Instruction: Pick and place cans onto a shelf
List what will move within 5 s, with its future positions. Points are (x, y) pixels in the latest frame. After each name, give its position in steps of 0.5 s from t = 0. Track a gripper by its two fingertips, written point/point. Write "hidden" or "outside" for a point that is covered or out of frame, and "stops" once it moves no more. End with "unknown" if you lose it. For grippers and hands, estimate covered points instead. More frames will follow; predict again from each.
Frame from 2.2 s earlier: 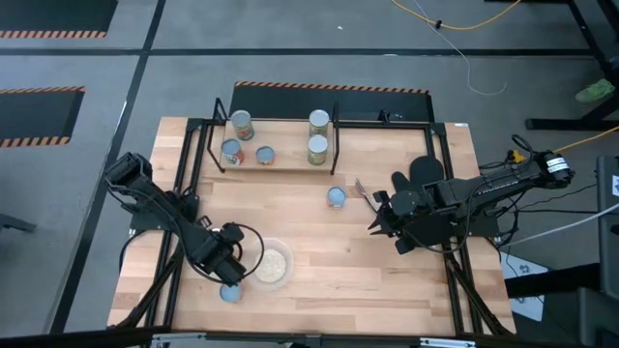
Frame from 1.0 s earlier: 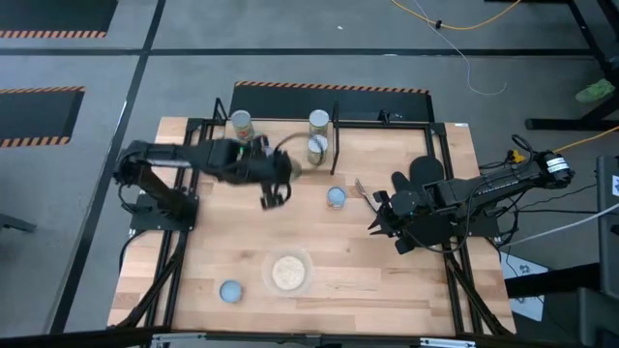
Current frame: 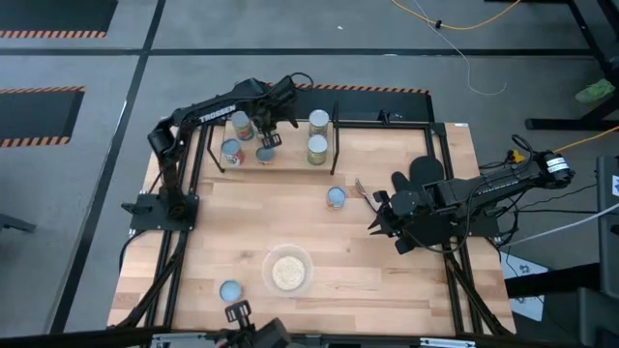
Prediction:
robot's left gripper: (267, 127)/(267, 127) (269, 127)/(269, 128) (269, 126)/(270, 129) (275, 121)/(276, 126) (300, 146)/(301, 151) (298, 220)/(301, 224) (274, 265)/(278, 268) (251, 299)/(255, 302) (236, 297)/(242, 300) (234, 289)/(240, 293) (237, 285)/(238, 285)

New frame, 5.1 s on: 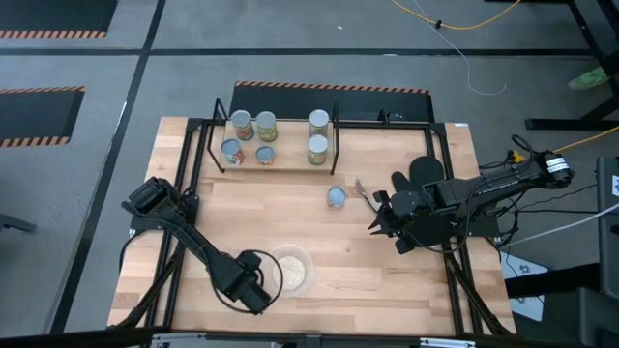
robot's left gripper: (239, 282)/(239, 283) (257, 250)/(257, 250) (286, 215)/(286, 215) (294, 197)/(294, 197) (294, 196)/(294, 197) (296, 195)/(296, 198) (297, 196)/(296, 199) (285, 201)/(285, 206) (278, 230)/(278, 234) (284, 229)/(285, 233) (284, 227)/(285, 231)
robot's right gripper: (371, 234)/(369, 229) (371, 234)/(369, 229) (370, 234)/(369, 229) (368, 234)/(366, 229) (366, 234)/(364, 229) (366, 234)/(364, 229) (366, 234)/(364, 229) (362, 233)/(360, 228) (350, 216)/(348, 206) (316, 198)/(315, 183) (300, 205)/(298, 192)

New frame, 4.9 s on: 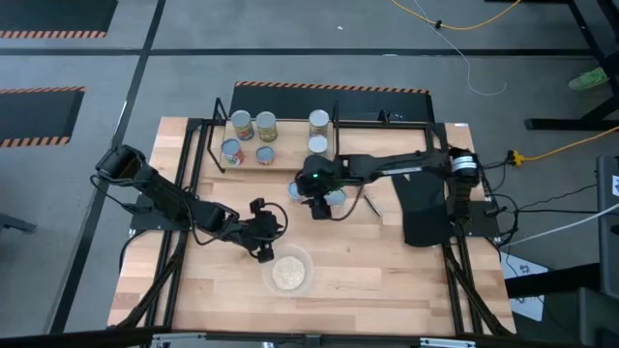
short can with bluish lid: (297, 190) (297, 190) (296, 190) (295, 190) (293, 186) (287, 172) (294, 134) (289, 123) (289, 132) (289, 142) (288, 145)
robot's right gripper: (302, 203)/(300, 190) (299, 202)/(297, 189) (299, 204)/(297, 191) (297, 199)/(296, 196) (297, 197)/(297, 197) (287, 180)/(287, 179) (291, 142)/(291, 142) (287, 130)/(287, 129) (288, 138)/(288, 137) (288, 147)/(288, 146) (287, 150)/(287, 149)

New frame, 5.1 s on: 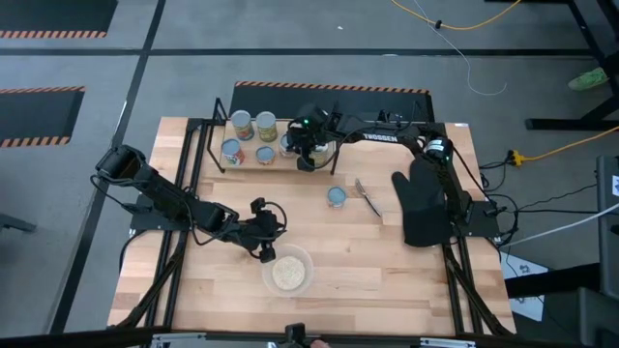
robot's left gripper: (286, 227)/(287, 230) (286, 227)/(287, 230) (286, 227)/(287, 231) (289, 225)/(290, 228) (314, 197)/(315, 201) (307, 146)/(308, 149) (301, 147)/(302, 150) stops
robot's right gripper: (287, 150)/(287, 149) (287, 152)/(287, 148) (294, 149)/(294, 144) (335, 181)/(334, 177) (359, 210)/(357, 206) (359, 217)/(358, 213) stops

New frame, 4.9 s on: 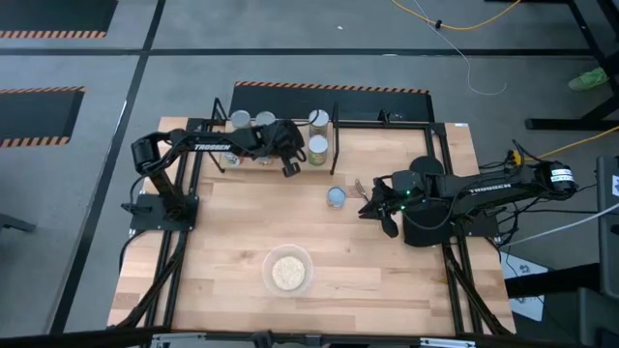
robot's left gripper: (297, 150)/(297, 150) (299, 136)/(299, 136) (296, 131)/(296, 131) (296, 132)/(296, 132) (296, 133)/(296, 134) (296, 131)/(297, 135) (306, 127)/(307, 131) (317, 173)/(317, 177) (306, 231)/(306, 235) stops
robot's right gripper: (359, 217)/(358, 213) (358, 215)/(358, 211) (358, 213)/(358, 209) (358, 213)/(358, 210) (358, 213)/(358, 209) (358, 213)/(358, 209) (358, 213)/(358, 209) (358, 214)/(358, 210) (357, 214)/(356, 204) (343, 208)/(342, 197) (338, 210)/(337, 199)

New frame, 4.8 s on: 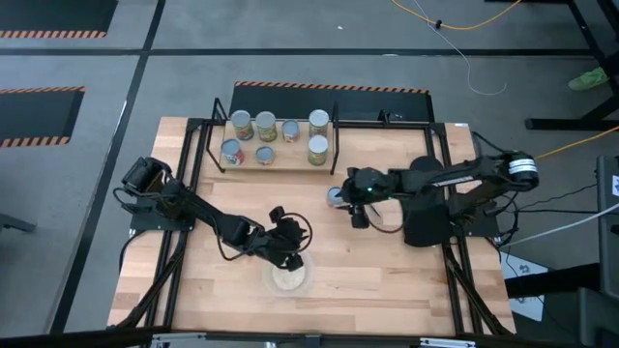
short can with bluish lid: (336, 197) (336, 197) (338, 197) (319, 189) (296, 167) (291, 150) (290, 152) stops
robot's left gripper: (308, 231)/(309, 236) (310, 232)/(312, 236) (301, 229)/(303, 234) (278, 223)/(280, 227) stops
robot's right gripper: (336, 208)/(336, 197) (338, 210)/(337, 200) (336, 205)/(336, 205) (319, 198)/(319, 198) (285, 173)/(285, 173) (289, 157)/(289, 156) stops

